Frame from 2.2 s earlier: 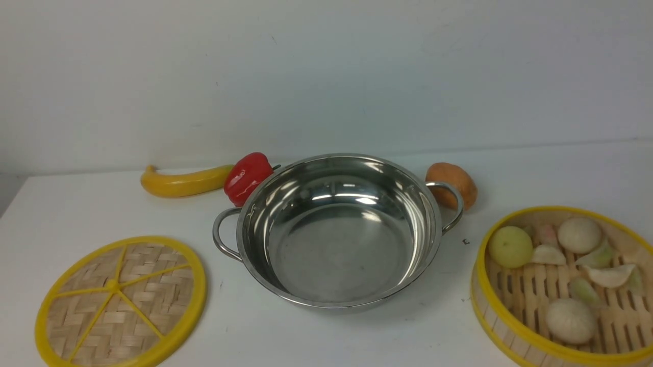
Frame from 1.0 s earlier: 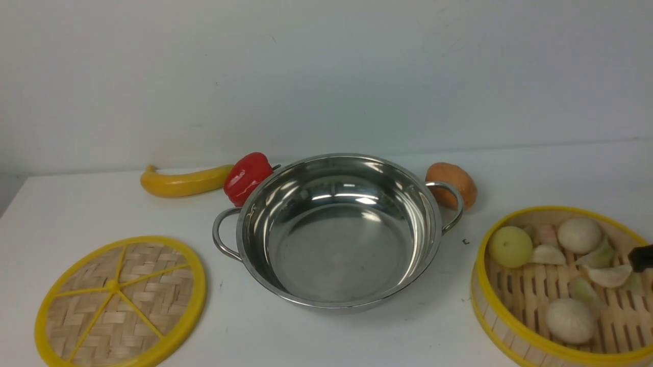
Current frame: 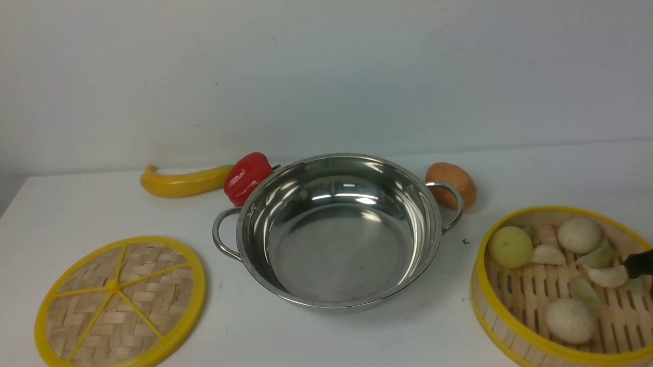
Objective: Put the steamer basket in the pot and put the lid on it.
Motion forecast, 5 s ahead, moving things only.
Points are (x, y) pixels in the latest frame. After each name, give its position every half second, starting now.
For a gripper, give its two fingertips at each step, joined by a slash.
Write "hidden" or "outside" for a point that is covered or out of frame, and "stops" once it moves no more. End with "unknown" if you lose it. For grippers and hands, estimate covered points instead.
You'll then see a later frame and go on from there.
yellow-rimmed bamboo steamer basket with buns and dumplings: (576, 291) (576, 291) (576, 291) (576, 291) (579, 298) (583, 292) (567, 256) (515, 212) (455, 178) (364, 187) (348, 207)
robot's right gripper: outside outside outside outside outside outside outside (630, 163)/(637, 163) (529, 129)/(535, 128) (424, 141)/(430, 140) (413, 169)/(418, 167)

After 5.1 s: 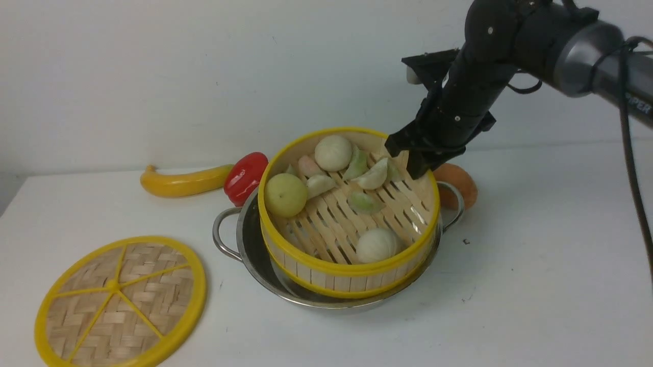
yellow-rimmed bamboo steamer basket with buns and dumplings: (349, 212) (348, 224) (346, 230) stops
robot's right gripper: (413, 170)/(418, 169) (409, 186)/(414, 184) (405, 192)/(410, 190) (395, 189)/(412, 183) (393, 158)/(415, 150) (451, 29)/(460, 27) outside outside outside outside outside

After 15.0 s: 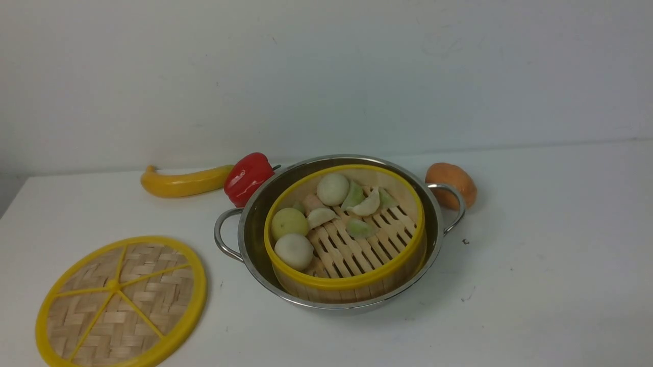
robot's left gripper: outside outside outside outside (7, 362)/(36, 348) (17, 349)/(59, 338) (37, 294)/(79, 295) (81, 268)/(115, 268) (100, 270)/(131, 268) (103, 279)/(133, 278) (112, 277)/(133, 276)

